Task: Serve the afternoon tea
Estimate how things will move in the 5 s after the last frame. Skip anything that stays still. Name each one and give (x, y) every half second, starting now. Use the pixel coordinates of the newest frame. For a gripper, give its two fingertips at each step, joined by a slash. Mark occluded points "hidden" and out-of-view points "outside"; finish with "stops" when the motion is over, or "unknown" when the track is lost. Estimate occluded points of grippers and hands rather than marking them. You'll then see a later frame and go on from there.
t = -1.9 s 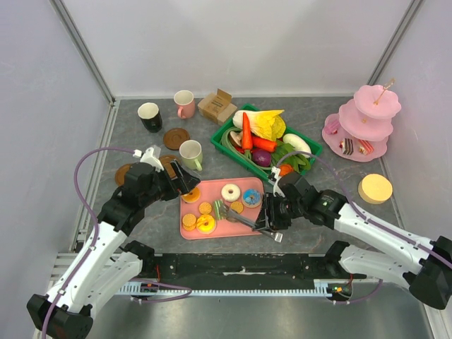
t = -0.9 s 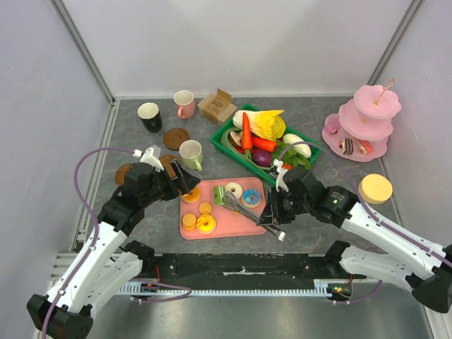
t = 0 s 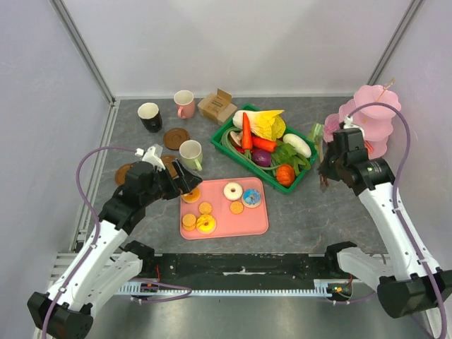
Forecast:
metal tongs: (322, 160) (350, 172) (361, 172) (370, 163) (374, 154) (374, 148) (373, 147) (371, 146) (370, 145) (371, 146) (370, 152)
green cake slice: (316, 132) (351, 150) (364, 152) (374, 147) (376, 145) hidden hidden hidden hidden (357, 132) (357, 133)
robot's left gripper: (183, 185)/(200, 179) (189, 184)/(205, 179) stops
robot's right gripper: (321, 169)/(324, 170) (350, 182)/(352, 183) (360, 180)/(362, 182) (368, 167)/(370, 169) (375, 164)/(377, 165) (377, 151)/(379, 153) (371, 147)/(372, 149) (364, 146)/(366, 148) (362, 143)/(367, 150) (368, 143)/(374, 150) (369, 146)/(376, 153)

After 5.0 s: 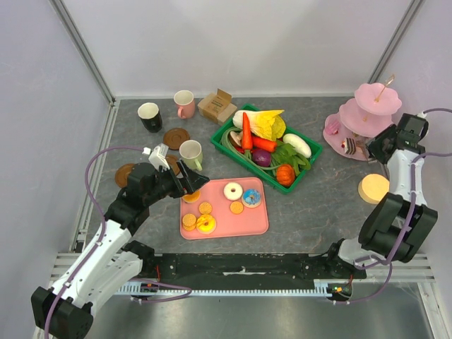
metal tongs: (370, 153) (360, 169) (360, 169) (362, 171) (361, 173) (361, 173) (361, 173) (346, 183) (317, 195) stops
round yellow container: (375, 189) (378, 189) (378, 189) (381, 191) (383, 191) stops
robot's right gripper: (369, 146)/(376, 153) (369, 150)/(376, 158) (355, 185)/(365, 193) (356, 190)/(359, 192) (355, 191)/(355, 191) (353, 188)/(361, 196) (359, 193)/(359, 193) (333, 208)/(333, 208) (318, 206)/(333, 220) (367, 131)/(386, 150) (315, 175)/(336, 189)

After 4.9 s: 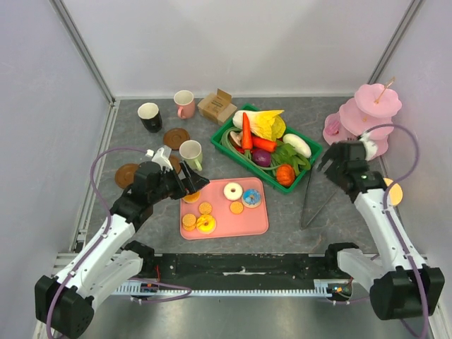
metal tongs: (317, 195) (317, 195) (318, 195) (320, 193) (322, 197) (327, 199) (320, 183) (284, 181) (258, 202) (232, 222) (225, 226)
robot's left gripper: (192, 186)/(208, 180) (192, 186)/(208, 181) (192, 186)/(208, 181) (192, 186)/(208, 181) (192, 186)/(208, 181) (191, 187)/(207, 181) (187, 189)/(203, 183) (184, 190)/(201, 183) (175, 195)/(193, 188) (172, 200)/(190, 192) (171, 200)/(190, 193)
robot's right gripper: (321, 166)/(341, 180) (303, 208)/(325, 219) (307, 200)/(326, 214) (312, 193)/(332, 205) (318, 190)/(333, 200) (320, 197)/(332, 205) (318, 176)/(330, 184) (267, 184)/(280, 185) (227, 219)/(239, 209) (225, 231)/(237, 216) (226, 238)/(235, 221)

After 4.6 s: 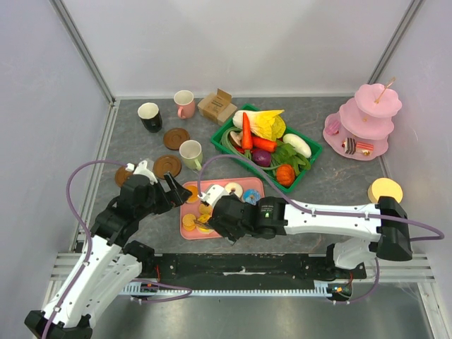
metal tongs: (225, 228) (226, 225) (227, 222) (252, 200) (293, 164) (332, 136) (352, 143) (358, 142) (360, 141) (356, 142) (320, 150)
robot's left gripper: (172, 200)/(190, 192) (171, 200)/(190, 193) (171, 200)/(190, 193) (172, 200)/(190, 192) (175, 195)/(193, 188) (183, 193)/(200, 186) (187, 189)/(204, 183) stops
robot's right gripper: (226, 232)/(237, 216) (226, 237)/(236, 220) (225, 233)/(233, 220) (235, 215)/(245, 206) (276, 150)/(289, 149) (335, 133)/(347, 137) (350, 140)/(361, 143) (356, 140)/(366, 144) (354, 139)/(371, 145) (357, 139)/(375, 147) (323, 142)/(339, 148)

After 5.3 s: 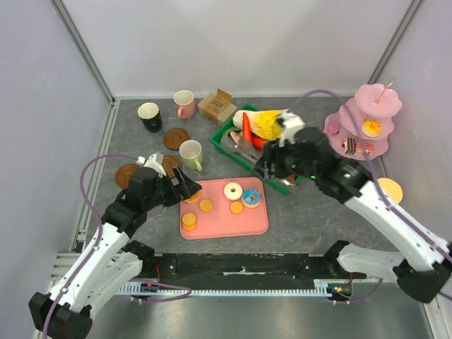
metal tongs: (261, 162) (252, 183) (247, 198) (246, 201) (245, 199) (253, 189) (291, 155) (326, 123) (338, 119) (342, 120) (347, 127)
robot's left gripper: (183, 194)/(200, 186) (173, 193)/(191, 185) (172, 196)/(189, 188) (172, 196)/(189, 188) (171, 196)/(189, 188) (172, 197)/(190, 188) (175, 195)/(193, 187) (179, 193)/(197, 184) (182, 192)/(200, 184) stops
robot's right gripper: (255, 166)/(269, 161) (240, 195)/(255, 186) (242, 201)/(257, 191) (242, 206)/(255, 195) (239, 204)/(251, 194) (242, 194)/(253, 187) (286, 145)/(300, 144) (326, 123)/(339, 124) (339, 117)/(351, 118) (342, 119)/(353, 120) (343, 126)/(358, 128)

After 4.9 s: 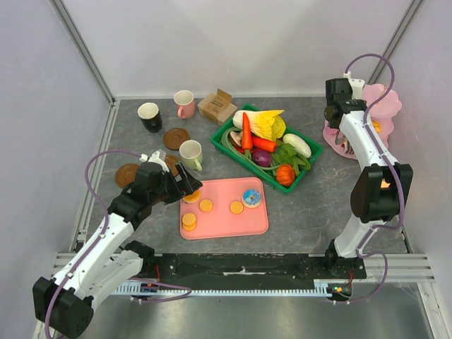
metal tongs: (347, 126) (348, 128) (347, 130) (310, 136) (276, 172) (264, 194) (266, 203) (264, 205) (263, 207) (263, 201) (284, 169)
robot's left gripper: (183, 192)/(201, 184) (183, 192)/(201, 184) (184, 192)/(201, 184) (183, 193)/(200, 185) (180, 198)/(197, 189) stops
robot's right gripper: (344, 126)/(357, 128) (343, 123)/(359, 126) (337, 130)/(354, 134) (303, 134)/(319, 135) (263, 173)/(277, 169) (261, 200)/(276, 192) (262, 208)/(277, 199) (261, 210)/(275, 201) (261, 211)/(274, 202) (261, 207)/(272, 200) (270, 172)/(282, 168)

